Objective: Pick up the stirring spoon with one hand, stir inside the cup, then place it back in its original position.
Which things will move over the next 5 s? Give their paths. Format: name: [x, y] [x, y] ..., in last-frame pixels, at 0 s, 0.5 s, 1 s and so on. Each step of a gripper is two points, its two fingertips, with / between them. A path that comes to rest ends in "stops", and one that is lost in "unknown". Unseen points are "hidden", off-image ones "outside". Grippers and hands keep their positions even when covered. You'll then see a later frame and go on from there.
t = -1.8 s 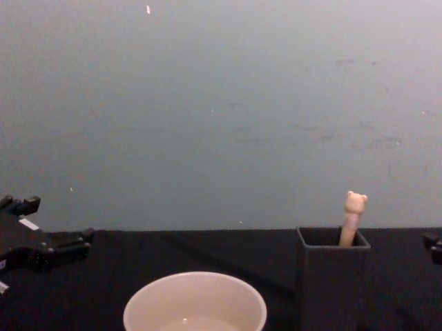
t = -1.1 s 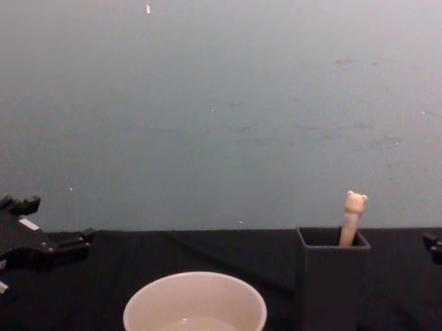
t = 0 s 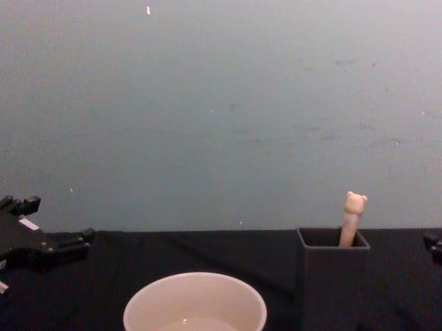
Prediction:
spoon with pink bear handle: [340, 267] [340, 267] [340, 267] [340, 267] [340, 267] [340, 267] [340, 267] [340, 267] [338, 254] [333, 233] [323, 198]
robot's right gripper: [432, 240]/outside [432, 240]/outside [417, 226]/outside [379, 218]/[419, 200] [341, 220]/[379, 204] [320, 214]/[357, 202] [320, 213]/[357, 202] [327, 211]/[349, 204] [336, 209]/[345, 206] [324, 195]/[332, 191] [329, 129]/[337, 124]

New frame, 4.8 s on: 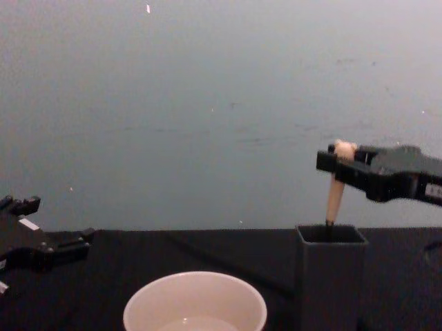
spoon with pink bear handle: [330, 220] [311, 166] [289, 133] [255, 182] [221, 231] [203, 265] [216, 269] [213, 278] [195, 271] [212, 256] [224, 269]
robot's right gripper: [324, 160]/[332, 155] [335, 78]/[343, 74] [276, 62]/[284, 58] [212, 129]/[220, 123] [194, 188]/[202, 180] [185, 211]/[193, 202] [203, 211]/[211, 202] [199, 222]/[206, 211] [171, 216]/[179, 206] [199, 198]/[208, 189] [218, 208]/[226, 199]

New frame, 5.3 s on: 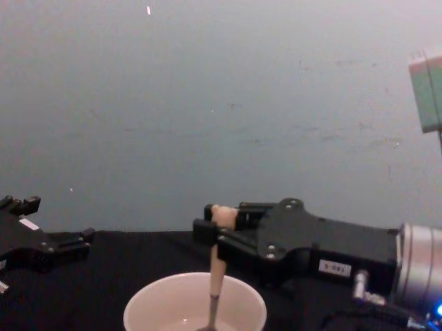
spoon with pink bear handle: [215, 289] [191, 284] [216, 269] [231, 279] [208, 299] [190, 286] [206, 274] [198, 282] [189, 290] [195, 281] [204, 267]
robot's right gripper: [201, 227]/[209, 216] [171, 223]/[180, 213] [201, 212]/[209, 203] [222, 217]/[230, 209] [189, 242]/[197, 232] [171, 225]/[180, 215] [193, 217]/[202, 208] [215, 228]/[223, 219] [173, 242]/[183, 231] [158, 222]/[168, 212] [185, 212]/[195, 204]

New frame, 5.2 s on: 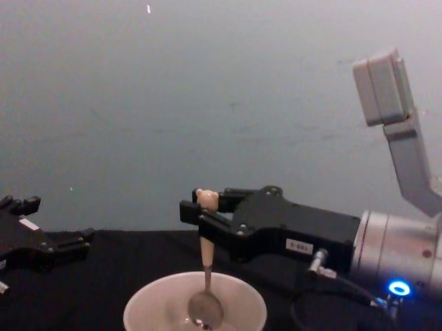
spoon with pink bear handle: [207, 261] [253, 217] [299, 173] [335, 146] [335, 186] [334, 226] [332, 250] [331, 263] [331, 268] [331, 266] [330, 264]
robot's right gripper: [187, 210]/[196, 201] [224, 129]/[233, 123] [292, 62]/[300, 58] [335, 83]/[342, 79] [339, 111]/[346, 107] [324, 166]/[331, 162] [317, 198]/[325, 193] [317, 202]/[324, 197] [308, 204]/[328, 191] [303, 205]/[336, 184] [343, 110]/[386, 98]

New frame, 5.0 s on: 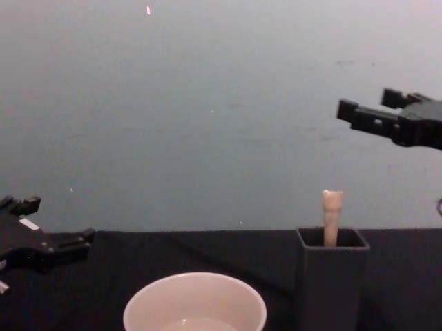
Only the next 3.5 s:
robot's right gripper: [343, 110]/[386, 98] [365, 205]/[413, 190] [364, 212]/[412, 197] stops

